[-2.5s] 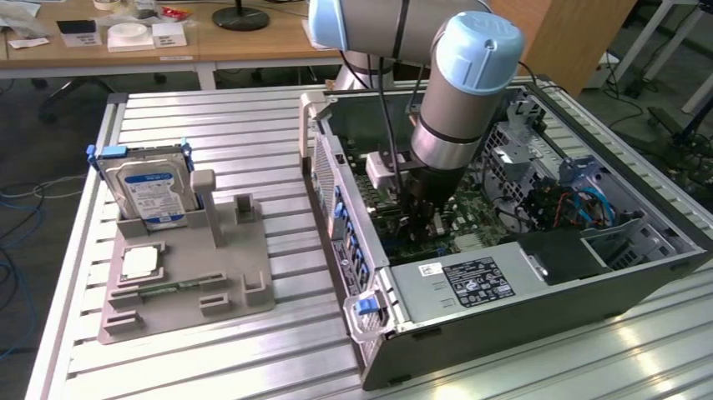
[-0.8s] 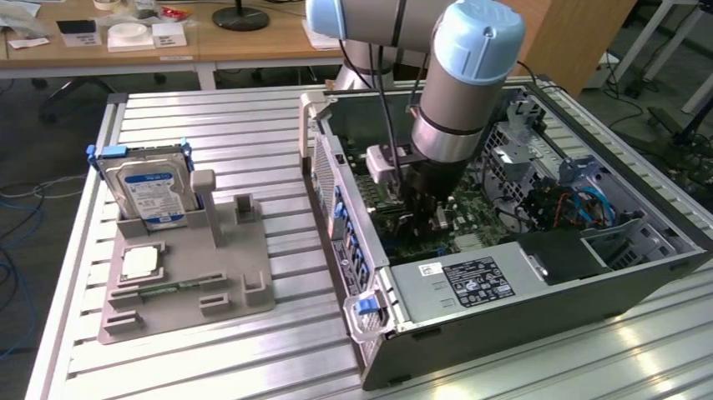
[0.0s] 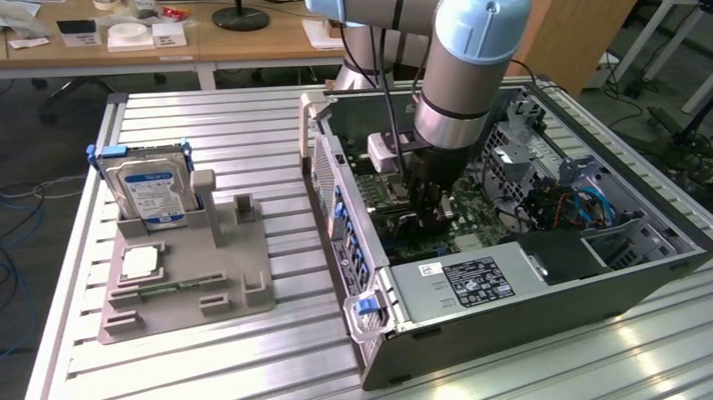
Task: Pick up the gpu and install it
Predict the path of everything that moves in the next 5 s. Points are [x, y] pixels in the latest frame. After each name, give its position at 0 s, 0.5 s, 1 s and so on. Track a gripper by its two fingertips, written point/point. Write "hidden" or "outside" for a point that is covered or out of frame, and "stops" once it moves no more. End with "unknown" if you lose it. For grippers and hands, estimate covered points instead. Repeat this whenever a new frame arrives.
gripper: [412, 218]/[418, 231] [415, 212]/[421, 225] [418, 206]/[425, 219] [419, 205]/[425, 218] [421, 210]/[423, 213] [422, 211]/[422, 212] [422, 211]/[422, 212] [422, 211]/[422, 212] [420, 212]/[420, 212] [413, 213]/[413, 213] [410, 213]/[410, 213]

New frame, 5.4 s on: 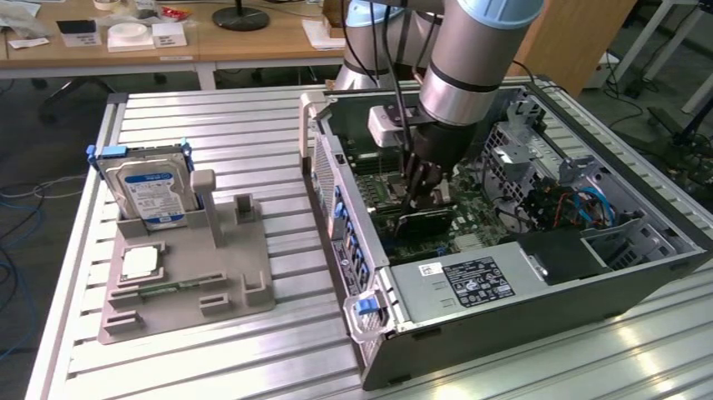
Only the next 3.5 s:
gripper: [408, 212]/[409, 212] [406, 212]/[406, 212] [398, 213]/[398, 213] [397, 213]/[397, 214] [394, 214]/[394, 214] [394, 214]/[394, 215] stops

